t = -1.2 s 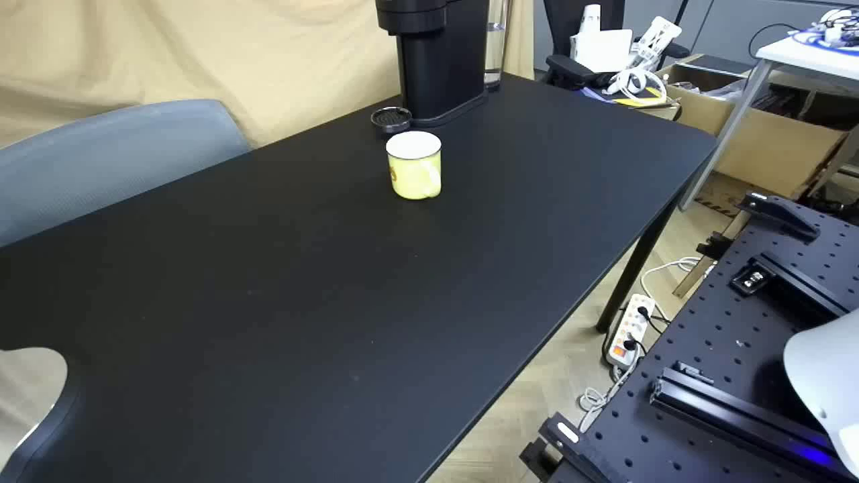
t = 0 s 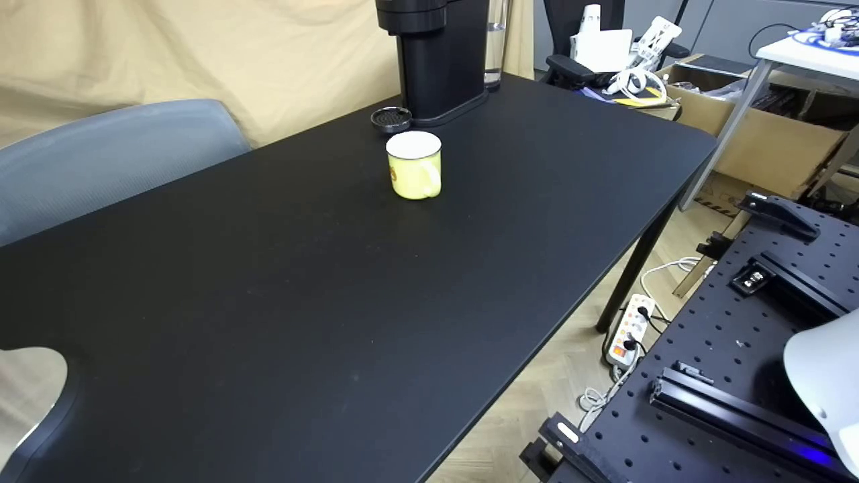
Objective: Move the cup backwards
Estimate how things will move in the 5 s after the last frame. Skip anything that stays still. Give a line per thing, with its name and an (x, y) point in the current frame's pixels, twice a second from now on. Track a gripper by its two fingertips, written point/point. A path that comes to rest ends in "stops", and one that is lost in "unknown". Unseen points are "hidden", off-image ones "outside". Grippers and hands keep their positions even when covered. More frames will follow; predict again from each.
yellow mug: (415, 165) (415, 165) (415, 165) (415, 165) (415, 165) (415, 165) (416, 165) (415, 163) (416, 163) (428, 173) (439, 192)
black robot gripper: outside (492, 35)/(526, 20) (449, 98)/(483, 79) (417, 124)/(451, 102) (412, 144)/(441, 120) (401, 154)/(425, 134) (390, 165)/(410, 148) (388, 169)/(401, 157) (398, 168)/(403, 161) (409, 180)/(415, 171) (421, 200)/(426, 191)

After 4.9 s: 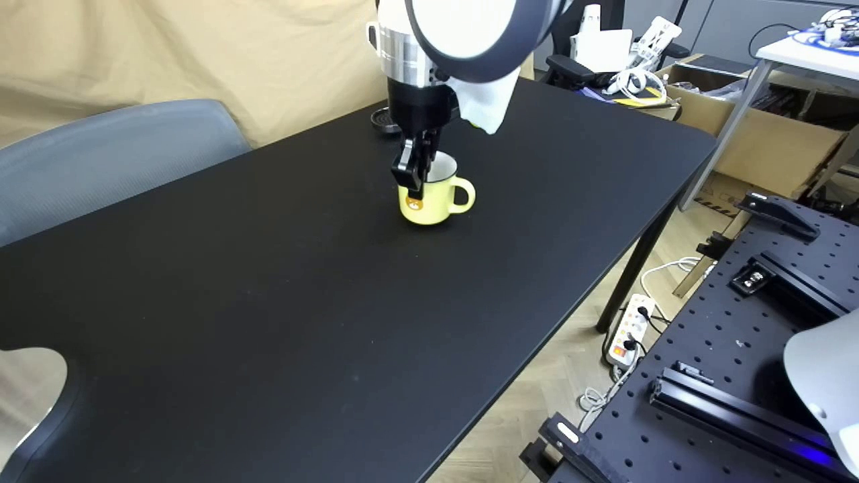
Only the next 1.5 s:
yellow mug: (434, 189) (450, 197) stops
black robot gripper: (415, 197)/(420, 188) (435, 208)/(440, 198) (442, 217)/(454, 199) (439, 219)/(460, 188)

